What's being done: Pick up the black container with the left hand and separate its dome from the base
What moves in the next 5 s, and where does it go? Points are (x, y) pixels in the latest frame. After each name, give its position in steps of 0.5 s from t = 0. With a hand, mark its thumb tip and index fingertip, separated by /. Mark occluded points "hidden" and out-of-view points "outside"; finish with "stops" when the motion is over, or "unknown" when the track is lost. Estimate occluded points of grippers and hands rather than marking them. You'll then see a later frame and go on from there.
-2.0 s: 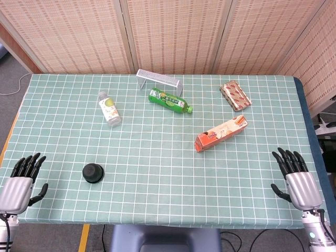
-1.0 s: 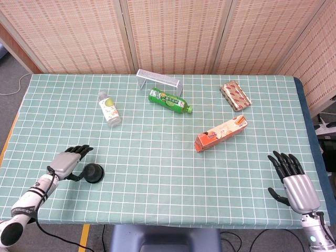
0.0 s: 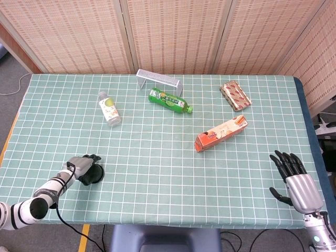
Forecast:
black container dome: (92, 172) (92, 172) (92, 172) (92, 172) (92, 174) (90, 177) (96, 170) (104, 158) (99, 150) (83, 163) (66, 160)
black container base: (94, 174) (94, 174) (94, 174) (94, 174) (93, 176) (91, 178) (99, 171) (109, 159) (105, 151) (86, 164) (69, 161)
left robot hand: (88, 183)/(101, 158) (89, 184)/(101, 160) (89, 184)/(100, 161) (89, 185)/(100, 161) (88, 186)/(98, 164) (85, 189)/(96, 167) (93, 182)/(102, 160) (104, 169)/(110, 148) (97, 160)/(104, 139) (81, 173)/(90, 153) (66, 171)/(73, 149)

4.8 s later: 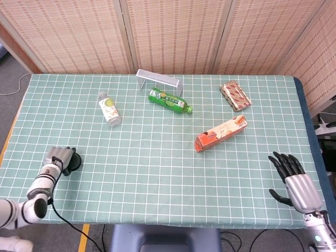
black container dome: (70, 161) (62, 158) (87, 153) (93, 160) (93, 168) stops
black container base: (72, 162) (64, 159) (90, 153) (97, 162) (96, 169) stops
left robot hand: (68, 173)/(75, 150) (64, 168)/(70, 148) (88, 163)/(92, 142) (93, 170)/(99, 150) (91, 178)/(100, 158) (91, 178)/(101, 159) (92, 176)/(102, 157) (92, 176)/(103, 155) stops

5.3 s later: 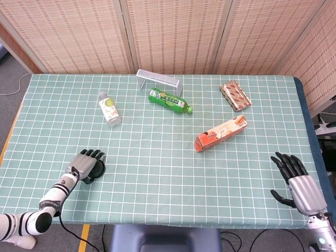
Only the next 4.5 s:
black container dome: (94, 167) (94, 167) (94, 167) (94, 167) (94, 167) (93, 164) (81, 161) (68, 160) stops
left robot hand: (94, 180)/(104, 153) (95, 179)/(105, 153) (91, 177)/(102, 152) (90, 175)/(100, 153) (91, 174)/(98, 155) (89, 172)/(96, 152) (76, 168)/(82, 149) (64, 168)/(70, 145) (65, 169)/(73, 141) (43, 183)/(38, 155)
right robot hand: (271, 191)/(271, 157) (271, 191)/(271, 157) (270, 191)/(270, 157) (270, 191)/(270, 158) (270, 192)/(269, 158) (269, 192)/(268, 158) (269, 192)/(268, 158) (269, 192)/(269, 158) (270, 192)/(269, 158) (267, 196)/(264, 162)

